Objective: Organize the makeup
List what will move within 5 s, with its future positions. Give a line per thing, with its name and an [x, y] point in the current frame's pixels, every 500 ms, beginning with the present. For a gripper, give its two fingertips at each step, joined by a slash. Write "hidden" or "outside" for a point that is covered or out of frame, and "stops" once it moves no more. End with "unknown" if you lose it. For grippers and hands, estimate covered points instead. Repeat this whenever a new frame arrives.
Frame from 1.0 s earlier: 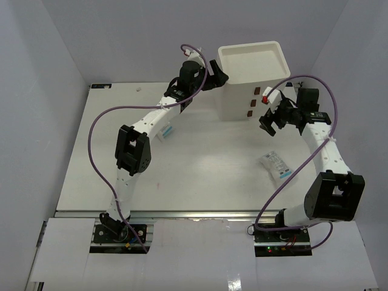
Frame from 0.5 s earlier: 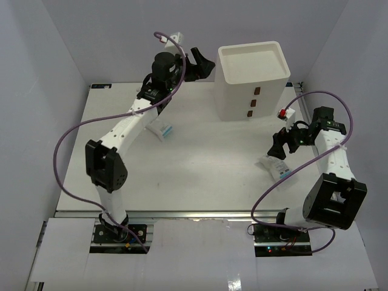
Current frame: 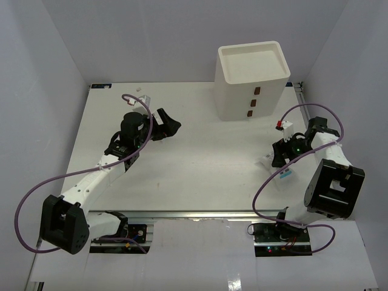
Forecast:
white packet with blue label: [276, 167] [276, 167] [276, 166] [264, 130] [260, 67] [260, 59] [261, 60] stops
white packet with blue label: [158, 126] [158, 126] [158, 126] [158, 126] [158, 126] [158, 126] [158, 126] [158, 126] [158, 126] [164, 128] [211, 127]
robot's left gripper: [164, 127]/[180, 123] [163, 133]/[178, 127] [164, 136]/[178, 129] [162, 138]/[176, 131] [159, 141]/[174, 133] [158, 142]/[173, 134] [157, 142]/[172, 133] [152, 130]/[166, 120] [155, 131]/[162, 126] [167, 130]/[169, 129] [212, 135]/[213, 135]
robot's right gripper: [272, 165]/[283, 157] [275, 166]/[283, 162] [277, 164]/[278, 163] [266, 127]/[266, 127] [263, 58]/[263, 57] [265, 56]/[271, 54] [265, 66]/[278, 59] [256, 127]/[264, 115] [257, 133]/[264, 122] [251, 137]/[257, 126] [231, 129]/[235, 127]

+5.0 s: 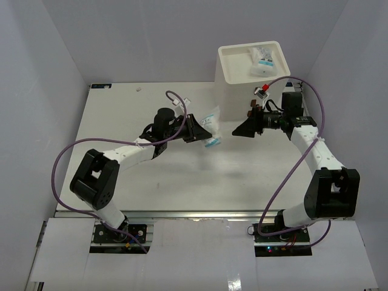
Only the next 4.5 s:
white packet with blue label: [210, 127] [221, 122] [227, 122] [229, 122] [233, 109] [246, 60] [237, 65] stops
robot's left gripper: [209, 135]/[211, 134] [220, 131]/[222, 131] [227, 132]/[228, 132] [226, 133]/[230, 132] [219, 126]/[228, 127] [187, 126]/[197, 126] [183, 129]/[194, 128] [183, 128]/[194, 129] [182, 127]/[194, 127] [185, 126]/[197, 128]
robot's right gripper: [232, 132]/[236, 129] [228, 122]/[232, 122] [226, 119]/[229, 120] [227, 120]/[228, 120] [231, 104]/[233, 102] [245, 54]/[249, 52] [237, 55]/[241, 52] [236, 58]/[253, 44] [250, 68]/[271, 55] [268, 127]/[288, 123]

